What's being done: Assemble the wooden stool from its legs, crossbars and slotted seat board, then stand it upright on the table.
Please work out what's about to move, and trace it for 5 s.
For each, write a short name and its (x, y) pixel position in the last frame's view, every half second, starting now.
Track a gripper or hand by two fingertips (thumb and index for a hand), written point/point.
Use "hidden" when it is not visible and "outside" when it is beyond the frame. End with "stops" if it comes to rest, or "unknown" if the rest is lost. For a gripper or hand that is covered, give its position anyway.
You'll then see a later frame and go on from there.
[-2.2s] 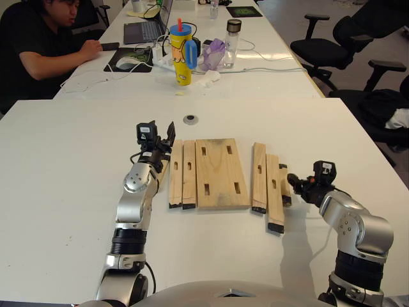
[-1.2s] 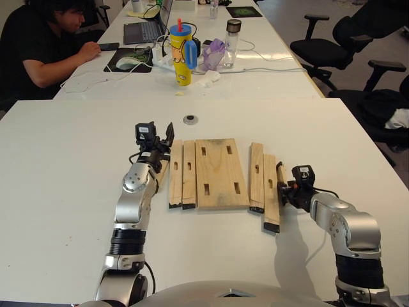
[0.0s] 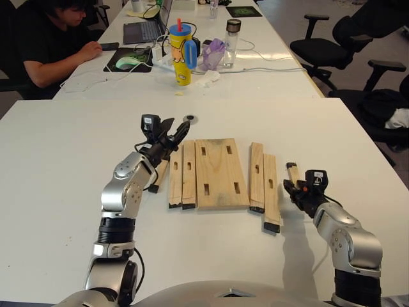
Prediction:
short wooden crossbar: (297, 183) (297, 183) (295, 182) (257, 122) (231, 122) (226, 125) (226, 126) (192, 136) (175, 149) (175, 153) (173, 154)
left gripper: (174, 118)/(189, 121) (174, 120)/(190, 123) (173, 120)/(189, 122) (197, 100)/(203, 98) (212, 100)/(218, 98) (216, 102)/(221, 99) (216, 100)/(220, 103) (177, 115)/(182, 118) (156, 130)/(161, 132) (157, 134)/(162, 136) (159, 135)/(164, 137)
right gripper: (284, 180)/(297, 179) (289, 182)/(302, 182) (288, 180)/(300, 180) (252, 125)/(263, 122) (226, 128)/(238, 122) (222, 130)/(234, 124) (221, 131)/(233, 124) (242, 132)/(254, 126) (254, 132)/(266, 129) (250, 133)/(261, 129) (247, 136)/(258, 132)
hand on the right: (98, 45)/(102, 49) (100, 45)/(104, 48) (100, 44)/(104, 47) (102, 43)/(107, 46) (107, 37)/(112, 42) (107, 35)/(112, 38) (105, 40)/(111, 45) (103, 38)/(109, 44) (104, 39)/(110, 44) stops

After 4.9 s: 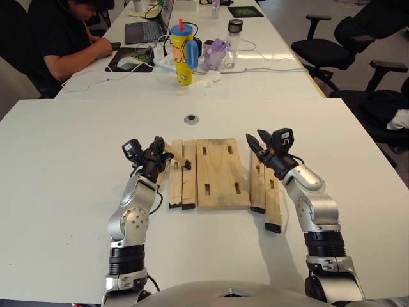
long wooden leg: (176, 173) (167, 173) (156, 173) stops
long wooden leg: (189, 174) (178, 176) (168, 177) stops
short wooden crossbar: (174, 154) (172, 154) (165, 155) (164, 155) (163, 154) (164, 155) (165, 155) (165, 155) stops
short wooden crossbar: (160, 173) hidden hidden hidden hidden (144, 173) hidden (144, 173) stops
left gripper: (157, 136)/(162, 138) (165, 132)/(169, 134) (164, 136)/(168, 138) (160, 144)/(167, 146) (150, 117)/(164, 119) (154, 86)/(170, 89) (160, 93)/(174, 96) (152, 87)/(167, 88) (133, 100)/(147, 103) (123, 128)/(135, 131) (138, 172)/(146, 176)
right gripper: (246, 134)/(257, 130) (250, 143)/(261, 141) (252, 145)/(264, 142) (248, 141)/(259, 137) (245, 141)/(257, 137) (241, 140)/(252, 136) (237, 139)/(248, 135) (236, 139)/(247, 135) (236, 140)/(247, 136) (238, 139)/(249, 135) (239, 138)/(251, 134)

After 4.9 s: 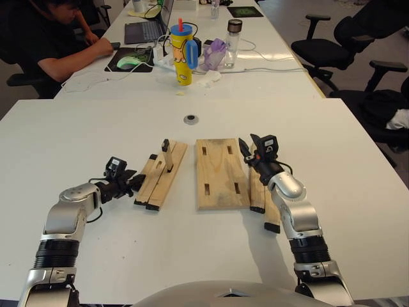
short wooden crossbar: (144, 173) (146, 173) (131, 134) (170, 37) (228, 84) (242, 99) (242, 101) (274, 137) (281, 153) (278, 157) (273, 158)
left gripper: (137, 171)/(146, 175) (143, 175)/(150, 178) (125, 138)/(134, 140) (156, 47)/(173, 54) (215, 88)/(226, 99) (229, 101)/(238, 113) (229, 102)/(238, 114) (201, 90)/(218, 100) (189, 85)/(209, 94) stops
right gripper: (239, 138)/(251, 134) (239, 138)/(251, 134) (247, 127)/(259, 124) (245, 87)/(256, 90) (267, 54)/(271, 61) (261, 59)/(262, 72) (259, 68)/(261, 75) (290, 113)/(295, 117) (297, 134)/(303, 136) (294, 139)/(300, 141) (288, 139)/(295, 141)
hand on the right: (107, 41)/(113, 47) (107, 42)/(113, 48) (107, 41)/(114, 47) (105, 41)/(111, 46) (102, 39)/(108, 46) (99, 35)/(104, 41) (89, 27)/(91, 24) stops

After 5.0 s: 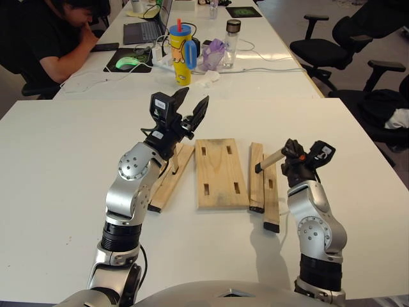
long wooden leg: (272, 193) (278, 193) (281, 193) stops
short wooden crossbar: (273, 158) (264, 155) stops
left gripper: (189, 88)/(208, 96) (190, 84)/(211, 91) (189, 83)/(210, 90) (189, 83)/(209, 90) (187, 82)/(208, 90) (185, 84)/(206, 91) (184, 85)/(205, 91) (171, 75)/(193, 82) (154, 114)/(181, 124) (159, 141)/(178, 149) (163, 142)/(172, 145)
right gripper: (288, 139)/(295, 141) (264, 134)/(270, 133) (265, 139)/(273, 139) (265, 142)/(273, 141) (254, 154)/(268, 154) (276, 74)/(287, 73) (261, 114)/(267, 114) (276, 77)/(281, 78) (277, 92)/(282, 92) (256, 136)/(260, 137) (246, 147)/(250, 146)

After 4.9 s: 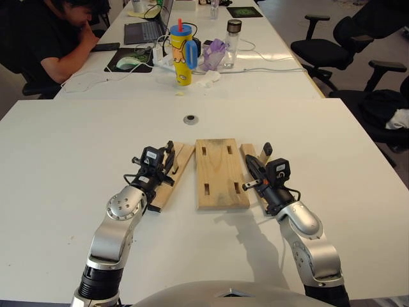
slotted wooden seat board: (221, 173) (221, 173) (221, 173) (221, 173) (221, 173) (221, 173) (221, 173) (221, 173) (220, 171) (208, 171) (205, 171)
long wooden leg: (158, 173) (145, 169) stops
long wooden leg: (173, 178) (166, 153) (206, 113) (217, 122) (229, 131) (240, 141) (269, 142) (298, 142) (301, 143) (272, 152) (251, 154)
short wooden crossbar: (173, 157) (164, 133) (173, 79) (184, 88) (194, 98) (204, 107) (234, 112) (264, 117) (265, 119) (238, 136) (218, 144)
left gripper: (166, 147)/(174, 150) (155, 122)/(164, 123) (147, 47)/(160, 58) (159, 56)/(173, 64) (172, 64)/(185, 71) (184, 72)/(198, 77) (204, 126)/(213, 137) (223, 179)/(227, 197) (231, 188)/(233, 206) (215, 190)/(217, 207) (211, 191)/(213, 207)
right gripper: (246, 155)/(250, 155) (248, 114)/(252, 113) (267, 115)/(271, 115) (268, 112)/(267, 112) (268, 108)/(262, 110) (268, 104)/(258, 107) (296, 109)/(287, 110) (324, 114)/(316, 114) (325, 116)/(317, 114) (285, 133)/(283, 126) (255, 140)/(257, 128)

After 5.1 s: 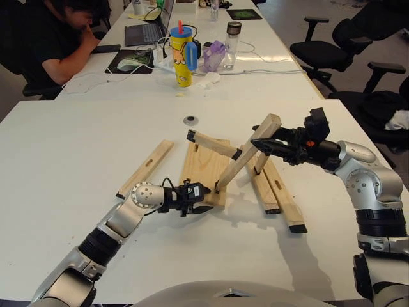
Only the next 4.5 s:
slotted wooden seat board: (205, 171) (205, 172) (205, 173) (204, 173) (205, 173) (206, 173) (206, 170) (206, 165) (200, 161) (197, 161)
long wooden leg: (247, 153) (245, 156) (242, 159) (239, 162) (241, 162) (243, 162) (235, 163) (235, 155) (229, 150) (224, 148)
short wooden crossbar: (214, 145) (211, 149) (208, 153) (204, 158) (206, 159) (208, 160) (202, 162) (203, 157) (197, 153) (194, 152)
left gripper: (212, 191)/(213, 207) (212, 191)/(213, 207) (212, 191)/(213, 208) (212, 192)/(213, 208) (212, 192)/(214, 208) (212, 192)/(215, 208) (212, 189)/(217, 203) (213, 182)/(220, 194) (209, 178)/(216, 190) (206, 177)/(212, 188)
right gripper: (251, 141)/(252, 127) (247, 148)/(249, 133) (244, 155)/(245, 139) (241, 162)/(242, 145) (243, 162)/(243, 145) (244, 162)/(244, 145) (231, 165)/(239, 145) (234, 170)/(242, 149) (251, 93)/(257, 77) (210, 92)/(231, 83)
hand on the right: (87, 29)/(89, 25) (88, 32)/(90, 28) (88, 36)/(91, 32) (89, 39)/(91, 35) (90, 39)/(92, 35) (91, 39)/(93, 35) (90, 39)/(93, 35) (88, 36)/(91, 33) (97, 48)/(104, 56) (103, 51)/(110, 59)

